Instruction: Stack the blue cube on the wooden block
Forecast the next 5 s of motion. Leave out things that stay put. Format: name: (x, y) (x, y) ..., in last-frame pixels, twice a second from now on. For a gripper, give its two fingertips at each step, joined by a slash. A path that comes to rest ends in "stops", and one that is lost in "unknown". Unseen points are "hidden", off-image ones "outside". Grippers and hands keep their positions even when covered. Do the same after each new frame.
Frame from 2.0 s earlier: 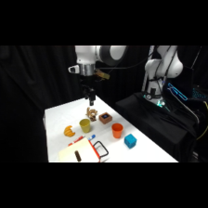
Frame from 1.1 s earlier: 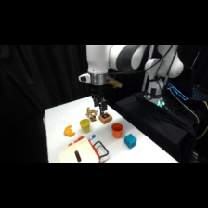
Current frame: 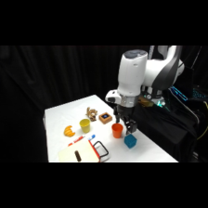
gripper: (117, 122)/(127, 133) (125, 127)/(135, 139) (128, 129)/(139, 142) (129, 130)/(139, 143) (127, 132)/(135, 144) (125, 133)/(134, 145) (126, 134)/(135, 145) (126, 135)/(135, 146) (128, 138)/(133, 146) (129, 139)/(133, 145) (130, 136)/(134, 143)

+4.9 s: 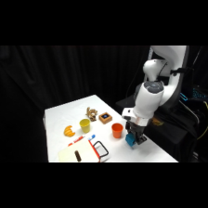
blue cube: (132, 139) (130, 134) (124, 127) (117, 118) (110, 111) (106, 106) (103, 103) (104, 105) (104, 108) (105, 111) (105, 113)
gripper: (130, 137)/(134, 143) (128, 132)/(133, 139) (121, 125)/(126, 131) (115, 116)/(119, 122) (109, 109)/(111, 114) (104, 104)/(106, 108) (102, 102)/(104, 105) (104, 104)/(105, 107) (103, 107)/(105, 110) (104, 109)/(106, 113) (105, 112)/(106, 115)

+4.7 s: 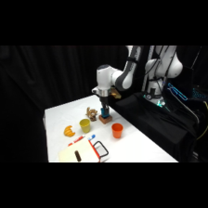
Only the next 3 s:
gripper: (104, 111)/(106, 114) (105, 112)/(107, 116) (105, 113)/(107, 116) (104, 110)/(107, 117) (103, 108)/(105, 114) (103, 103)/(105, 109) (101, 96)/(104, 102)

